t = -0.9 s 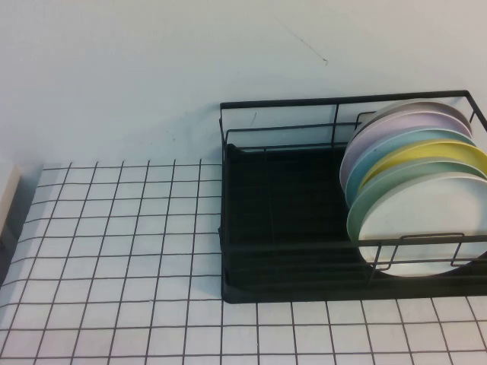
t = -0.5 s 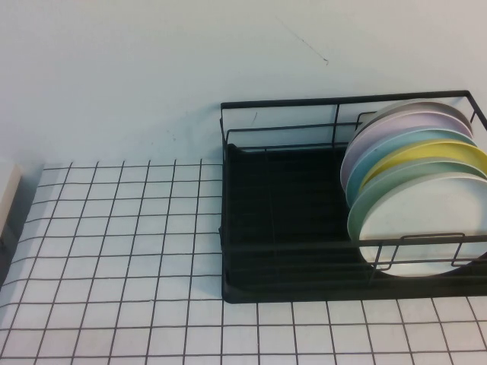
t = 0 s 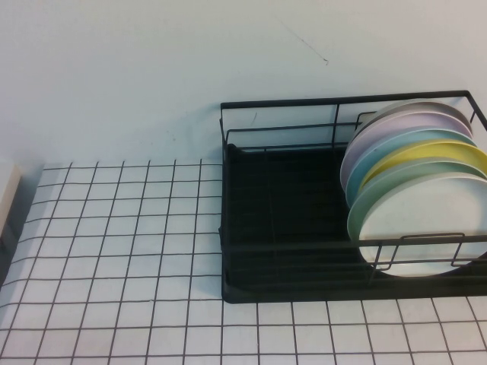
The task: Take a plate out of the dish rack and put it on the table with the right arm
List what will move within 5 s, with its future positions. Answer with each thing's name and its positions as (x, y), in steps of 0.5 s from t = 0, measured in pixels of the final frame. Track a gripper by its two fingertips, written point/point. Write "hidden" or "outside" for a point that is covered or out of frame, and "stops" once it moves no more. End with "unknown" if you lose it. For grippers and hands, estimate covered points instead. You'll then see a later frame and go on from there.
black gripper: outside outside outside outside outside outside outside outside (473, 160)/(471, 202) (462, 158)/(461, 198) outside

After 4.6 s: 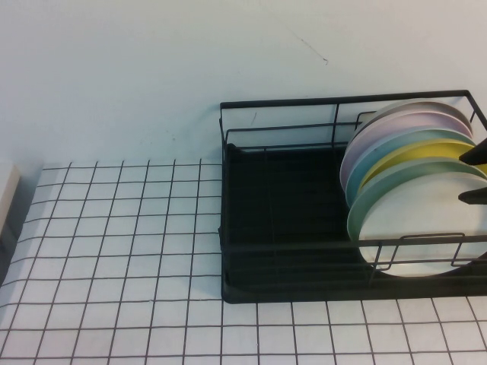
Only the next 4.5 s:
white plate: (431, 224) (442, 223) (454, 221) (440, 259) (389, 357) (370, 363) stops
black gripper: (459, 158)/(458, 197) outside outside outside (441, 354)/(438, 339) (448, 325)/(444, 309) outside outside outside outside

